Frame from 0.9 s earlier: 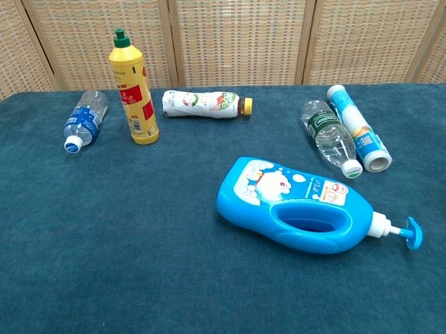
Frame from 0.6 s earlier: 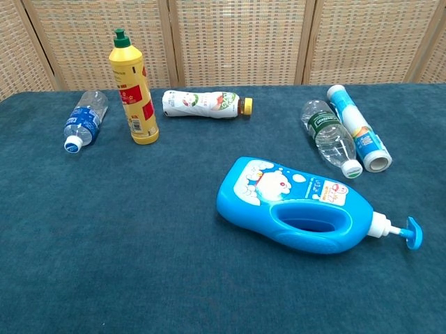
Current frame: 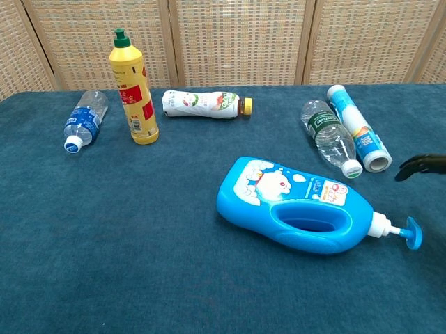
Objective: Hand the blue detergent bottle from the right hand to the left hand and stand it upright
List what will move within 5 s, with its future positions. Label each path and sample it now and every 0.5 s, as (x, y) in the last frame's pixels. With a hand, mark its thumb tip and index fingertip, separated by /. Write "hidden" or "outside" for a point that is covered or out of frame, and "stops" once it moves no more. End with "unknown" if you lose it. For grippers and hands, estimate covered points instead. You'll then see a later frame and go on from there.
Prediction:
blue detergent bottle with pump: (301, 207) (300, 207) (300, 206) (295, 190) (278, 192) (247, 175) (213, 137) (188, 100) (184, 95) (187, 91) (190, 93)
left robot hand: outside outside outside outside outside outside outside outside (108, 114)/(140, 21) (145, 141)/(180, 66) (169, 141)/(192, 86)
right robot hand: (445, 233)/(396, 179) (406, 268)/(376, 211) (385, 244)/(367, 200) (373, 222)/(361, 189) (367, 206)/(352, 176) (337, 183)/(331, 155) (299, 153)/(304, 129) (266, 131)/(279, 114) (257, 129)/(274, 120) (257, 126)/(274, 130) (258, 129)/(275, 135)

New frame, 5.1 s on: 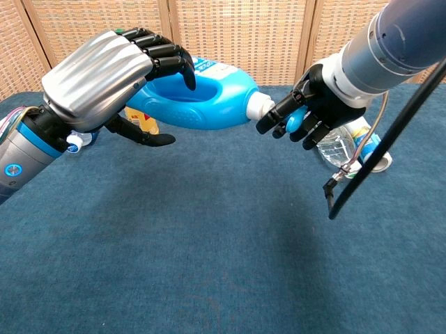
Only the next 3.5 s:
blue detergent bottle with pump: (191, 93) (193, 99) (194, 96) (189, 98) (168, 120) (134, 98) (104, 108) (124, 103)
left robot hand: (174, 139)/(192, 88) (190, 134)/(183, 102) (184, 113)/(189, 84) (180, 106)/(184, 77) (164, 99)/(164, 74) (103, 80)/(113, 46) (73, 74)/(79, 45) (95, 70)/(100, 45)
right robot hand: (259, 129)/(275, 136) (256, 134)/(273, 139) (253, 132)/(269, 140) (249, 124)/(261, 129) (265, 102)/(281, 69) (329, 85)/(337, 34) (388, 98)/(389, 35) (418, 103)/(418, 32)

